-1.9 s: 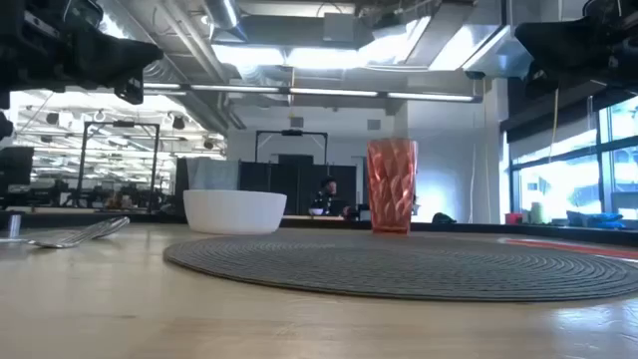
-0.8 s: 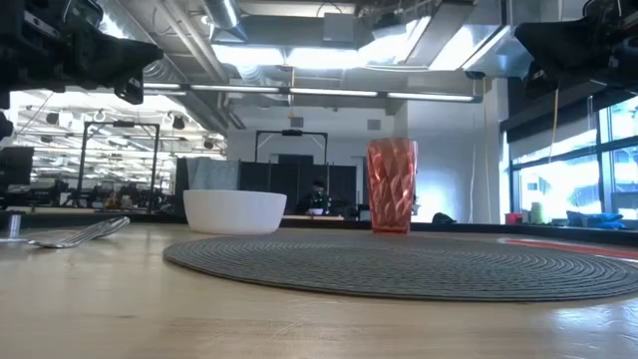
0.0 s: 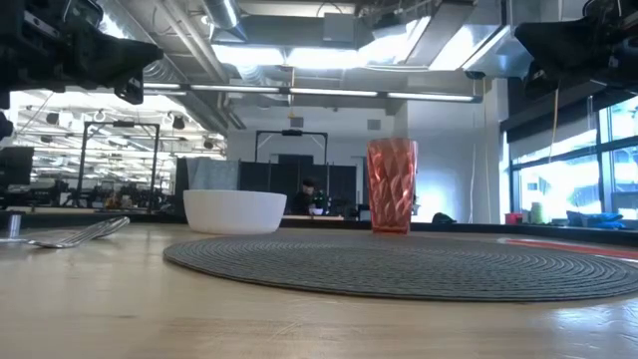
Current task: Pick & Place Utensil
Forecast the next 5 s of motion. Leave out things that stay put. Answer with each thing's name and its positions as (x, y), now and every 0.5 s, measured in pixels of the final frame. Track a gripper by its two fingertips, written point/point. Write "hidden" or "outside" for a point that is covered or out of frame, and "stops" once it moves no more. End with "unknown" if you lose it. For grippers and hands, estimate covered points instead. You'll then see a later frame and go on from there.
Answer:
robot's left gripper: (160, 52)/(159, 51) (160, 52)/(159, 52) (160, 52)/(159, 51) (160, 52)/(159, 51) (160, 52)/(160, 52) (148, 11)/(147, 10) (174, 61)/(173, 61) (177, 55)/(177, 55) (180, 73)/(180, 73) (180, 94)/(180, 94) (180, 109)/(180, 109)
robot's right gripper: (522, 32)/(519, 34) (522, 32)/(519, 34) (522, 32)/(519, 34) (522, 32)/(519, 34) (522, 32)/(519, 34) (522, 32)/(519, 34) (520, 36)/(518, 39) (515, 60)/(513, 62) (515, 70)/(512, 72) (513, 71)/(511, 73) (513, 76)/(513, 76)

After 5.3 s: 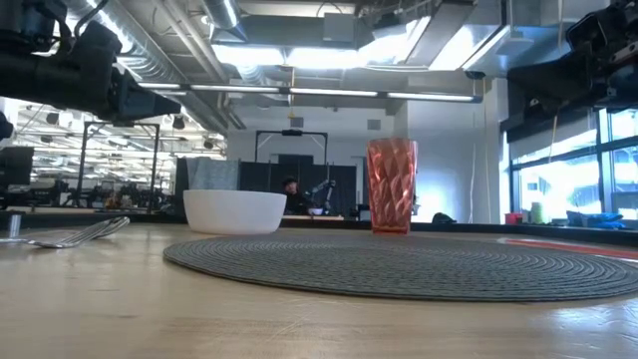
white bowl: (234, 212) (234, 212) (234, 212) (234, 212) (234, 212) (234, 212) (236, 212) (237, 211) (266, 160) (295, 100) (355, 105)
robot's left gripper: (180, 110)/(180, 109) (179, 110)/(179, 110) (179, 118)/(180, 118) (187, 101)/(188, 101) (216, 172)/(214, 175) (240, 191)/(237, 196) (237, 207)/(235, 212) (238, 208)/(237, 208) (252, 175)/(252, 175) (294, 78)/(293, 77) (348, 74)/(348, 74)

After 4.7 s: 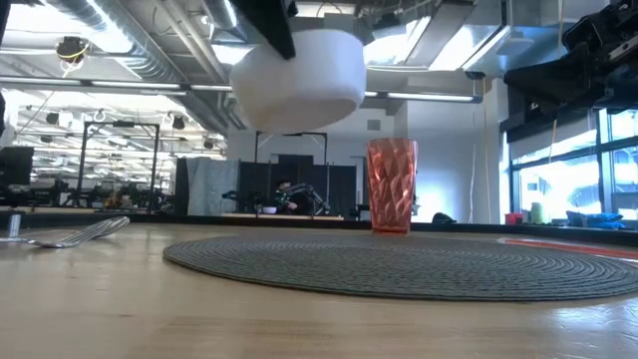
white bowl: (298, 82) (394, 120) (388, 205) (387, 214) stops
robot's left gripper: (297, 61)/(297, 61) (385, 104)/(385, 104) (372, 190)/(372, 190) (372, 202)/(371, 202) (385, 98)/(376, 84) outside outside outside (154, 35)/(154, 35) (155, 51)/(155, 51) (154, 57)/(154, 57)

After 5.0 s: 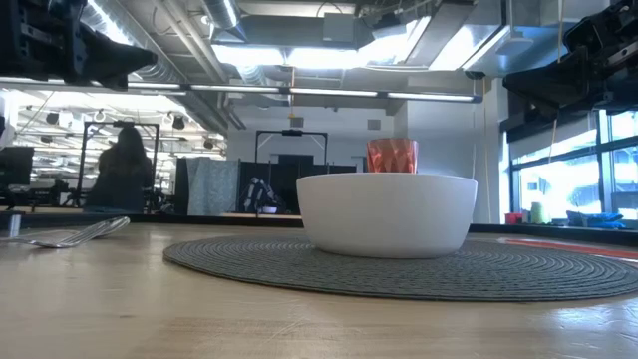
red textured plastic cup: (392, 185) (392, 185) (392, 185) (392, 185) (392, 185) (392, 185) (392, 185) (393, 181) (396, 157) (400, 134) (412, 129)
robot's left gripper: (154, 57)/(154, 57) (155, 54)/(155, 53) (159, 60)/(159, 59) (159, 60)/(159, 60) (159, 69)/(159, 69) (160, 79)/(160, 79) (160, 79)/(160, 79) (161, 80)/(161, 80) stops
robot's right gripper: (509, 83)/(507, 85) (509, 83)/(507, 85) (506, 15)/(505, 18) (436, 25)/(436, 27) (407, 81)/(408, 84) (395, 107)/(392, 108) (398, 124)/(398, 127) (397, 157)/(397, 157) (401, 164)/(401, 164) (408, 136)/(408, 136) (440, 64)/(439, 65)

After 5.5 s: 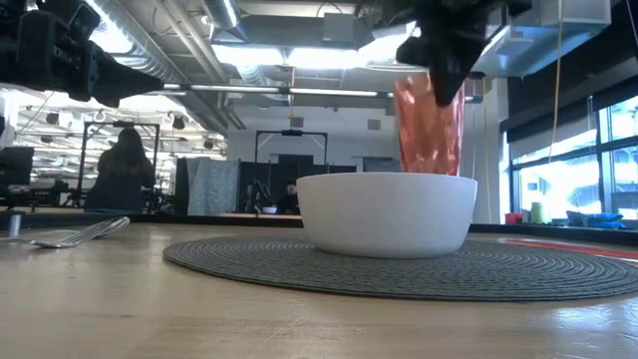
red textured plastic cup: (430, 136) (411, 144) (429, 173) stops
robot's right gripper: (439, 103)/(439, 103) (416, 109)/(416, 110) (435, 141)/(434, 142) (436, 151)/(434, 152) (422, 116)/(416, 121) outside/(418, 5) outside outside (509, 30)/(508, 31) (511, 52)/(509, 53) (498, 60)/(498, 60)

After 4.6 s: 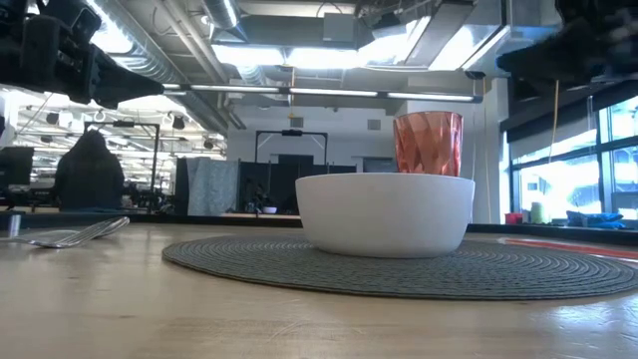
red straw: (574, 248) (574, 248) (574, 248) (574, 248) (574, 248) (574, 248) (569, 247) (567, 207) (566, 158) (545, 63) (478, 35)
robot's right gripper: (501, 53)/(500, 54) (511, 70)/(511, 70) (567, 144)/(567, 145) (596, 209)/(598, 213) (595, 243)/(599, 247) (599, 276)/(602, 276) (603, 281)/(604, 280) (589, 232)/(589, 232) outside outside outside

